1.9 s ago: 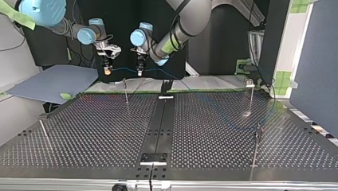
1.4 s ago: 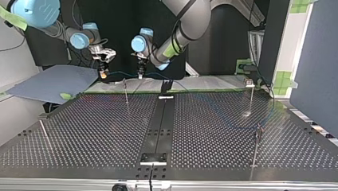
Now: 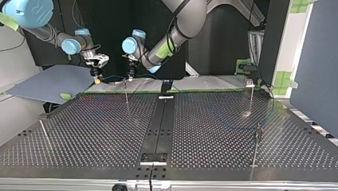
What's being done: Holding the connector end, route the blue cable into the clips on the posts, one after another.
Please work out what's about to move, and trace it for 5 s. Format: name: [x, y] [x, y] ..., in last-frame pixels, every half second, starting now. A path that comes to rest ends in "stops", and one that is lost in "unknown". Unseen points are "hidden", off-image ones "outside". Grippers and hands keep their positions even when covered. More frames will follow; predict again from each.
blue cable: [196, 98] [195, 100] [194, 102] [193, 104] [193, 105] [193, 106] [193, 106] [193, 108] [193, 108] [193, 104] [193, 99]
robot's left gripper: [131, 80] [133, 81] [132, 85] [135, 84] [133, 86] [136, 94] [138, 94] [140, 97] [137, 96] [137, 92] [138, 82]
robot's right gripper: [99, 79] [98, 81] [97, 84] [96, 85] [94, 86] [92, 88] [92, 91] stops

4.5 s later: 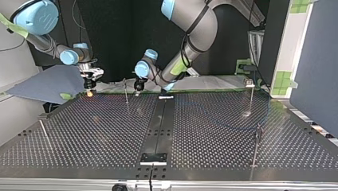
blue cable: [193, 104] [193, 99] [193, 94] stops
robot's left gripper: [137, 92] [138, 82] [133, 77] [128, 76] [129, 78] [128, 78] [128, 77] [131, 84] [150, 92] [153, 89] [156, 85]

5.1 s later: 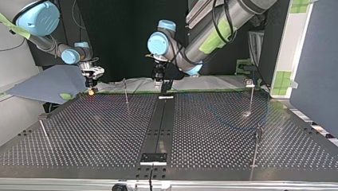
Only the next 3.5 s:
robot's left gripper: [157, 85] [160, 80] [166, 74] [174, 63] [180, 57] stops
robot's right gripper: [94, 91] [94, 91] [93, 90] [90, 91] [86, 97] stops

